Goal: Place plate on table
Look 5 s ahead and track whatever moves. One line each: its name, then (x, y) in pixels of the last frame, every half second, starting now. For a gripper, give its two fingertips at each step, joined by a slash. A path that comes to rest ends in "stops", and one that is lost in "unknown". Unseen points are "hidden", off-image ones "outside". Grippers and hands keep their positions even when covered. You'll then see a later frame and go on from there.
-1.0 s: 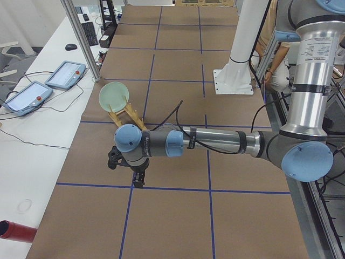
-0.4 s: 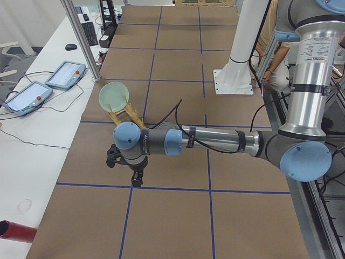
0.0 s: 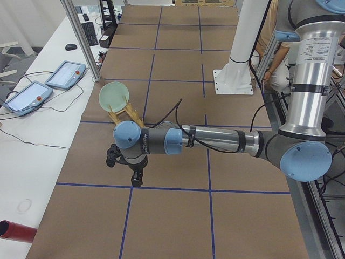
pale green plate: (114, 97) (114, 97) (114, 97) (114, 97) (114, 97) (114, 97) (114, 97) (116, 88) (119, 75) (144, 79) (168, 89)
black robot gripper: (136, 187)/(138, 182) (133, 169)/(134, 165) (131, 154)/(132, 150) (123, 124)/(125, 120) (117, 98)/(118, 95) (115, 95)/(117, 92) (114, 92)/(115, 90) (116, 81)/(117, 79) (121, 66)/(122, 65) (141, 70)/(142, 69) (160, 80)/(162, 79)

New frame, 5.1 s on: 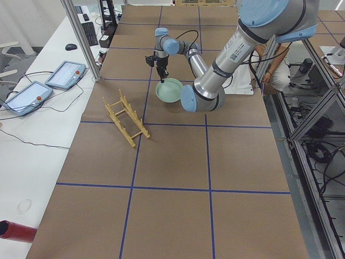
pale green plate: (170, 90) (175, 94) (179, 98) (182, 100) stops
black robot gripper: (162, 82)/(164, 80) (161, 84)/(163, 82) (160, 87)/(161, 84) (147, 104)/(148, 101) (128, 134)/(130, 130) (137, 162)/(139, 159) (146, 191)/(148, 187) (150, 200)/(151, 196) (150, 200)/(152, 195) (151, 197)/(152, 192) (150, 193)/(151, 189)

